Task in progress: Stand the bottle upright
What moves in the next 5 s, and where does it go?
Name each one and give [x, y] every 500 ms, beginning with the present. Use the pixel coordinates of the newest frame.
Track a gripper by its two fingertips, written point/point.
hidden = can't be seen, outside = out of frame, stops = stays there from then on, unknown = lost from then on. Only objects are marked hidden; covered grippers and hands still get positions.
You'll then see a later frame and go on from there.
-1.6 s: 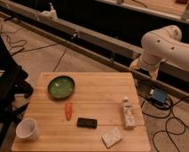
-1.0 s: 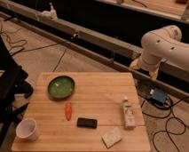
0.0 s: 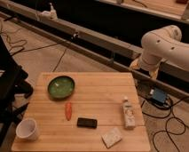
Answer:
robot's right gripper: [131, 70]/[154, 78] [130, 71]/[152, 79] [130, 76]/[152, 83] [127, 83]/[148, 90] [122, 87]/[142, 94] [122, 89]/[142, 95] [119, 94]/[138, 102] [118, 97]/[137, 103] [116, 98]/[135, 102] [114, 101]/[133, 104] [117, 101]/[135, 103]

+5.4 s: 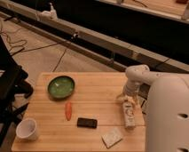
white labeled plastic bottle: [128, 114] [128, 114] [128, 114] [126, 115] [124, 116] [125, 113] [126, 105] [123, 96] [119, 88] stops
robot's right gripper: [117, 99]/[135, 103] [117, 98]/[135, 103] [118, 99]/[135, 105] [122, 102]/[129, 104] [125, 103]/[126, 103] [125, 100]/[127, 101] [128, 92]/[129, 92] [128, 82]/[130, 83] [126, 76]/[127, 76] stops

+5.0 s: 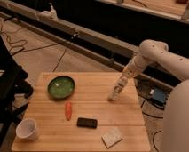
white labeled plastic bottle: [118, 88] [119, 85] [118, 81] [117, 80] [116, 79] [117, 79] [117, 78] [117, 79] [117, 80] [117, 80] [116, 81]
robot's right gripper: [125, 76]/[127, 76] [126, 74]/[127, 75] [123, 69]/[124, 69] [122, 67]/[123, 67] [120, 67]/[121, 67] [119, 66]/[120, 66] [120, 65]/[121, 65] [119, 65]/[121, 66] [120, 66]/[121, 66] [116, 66]/[125, 68] [113, 66]/[128, 70]

